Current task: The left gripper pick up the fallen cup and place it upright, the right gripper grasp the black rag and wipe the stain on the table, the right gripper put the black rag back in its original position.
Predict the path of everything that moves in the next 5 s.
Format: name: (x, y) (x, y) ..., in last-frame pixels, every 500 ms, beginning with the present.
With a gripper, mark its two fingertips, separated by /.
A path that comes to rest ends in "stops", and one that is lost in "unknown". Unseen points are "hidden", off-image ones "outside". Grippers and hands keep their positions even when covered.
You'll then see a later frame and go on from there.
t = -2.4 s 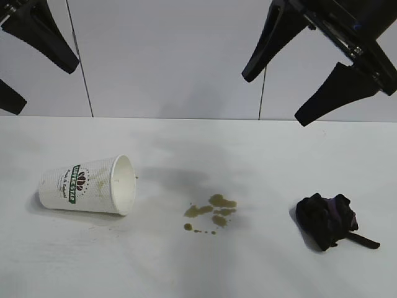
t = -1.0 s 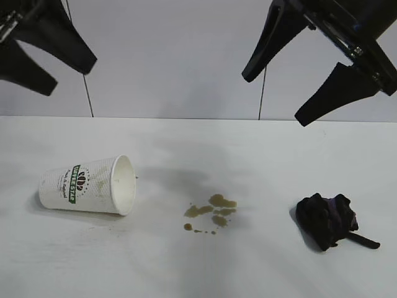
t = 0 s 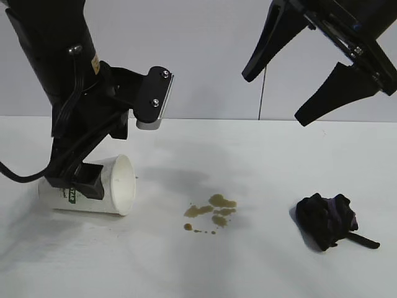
white paper cup: (89, 186) (89, 186) (89, 186) (101, 164) (96, 70) (70, 53) (69, 102) (79, 159) (82, 164) (72, 167) (65, 169)
robot's left gripper: (119, 155)/(98, 193) (118, 167)/(99, 203) (125, 179)/(107, 214) (130, 160)/(122, 189) (110, 49)/(121, 67) (83, 21)/(84, 30) (77, 80)/(85, 96) (92, 144)/(97, 162) (94, 139)/(99, 162) (82, 143)/(87, 168) (48, 146)/(46, 176)

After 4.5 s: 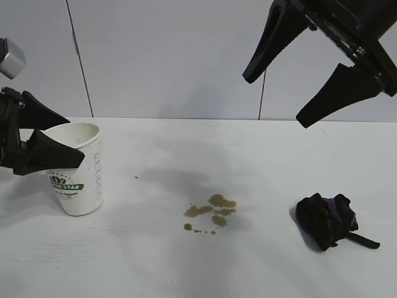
black rag: (328, 221) (328, 221) (328, 221) (328, 221) (328, 221) (328, 221) (328, 221) (328, 221) (328, 221) (324, 218) (237, 162)
robot's left gripper: (81, 142)/(86, 167) (46, 148)/(44, 178) outside outside stops
robot's right gripper: (257, 91)/(291, 118) (257, 91)/(291, 118) (257, 91)/(291, 118) (257, 92)/(291, 118) (258, 92)/(291, 118) (258, 92)/(291, 117) (274, 116)/(307, 131) (300, 189)/(331, 184) (313, 196)/(344, 192) (332, 228)/(340, 226) (262, 152)/(268, 152)

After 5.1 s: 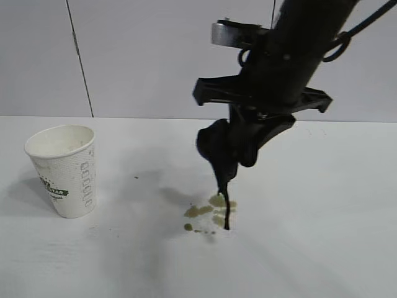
black rag: (221, 151) (164, 192) (193, 219) (282, 199) (174, 221) (192, 201) (247, 193) (239, 218) (157, 231) (196, 213) (278, 198)
robot's right gripper: (241, 153)/(247, 153) (175, 190)/(182, 189) (196, 221)/(203, 219) (296, 205)/(302, 203) (182, 226)/(189, 224) (174, 227)/(180, 225) (262, 203)/(267, 201) (251, 248)/(257, 248) (166, 232)/(172, 231) (205, 226)/(210, 225) (293, 200)/(299, 199)

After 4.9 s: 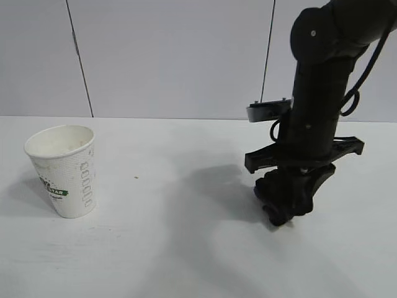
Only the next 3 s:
black rag: (280, 196) (271, 207) stops
robot's right gripper: (294, 205)/(300, 203) (271, 198)/(295, 196) (338, 138)/(371, 130) outside stops

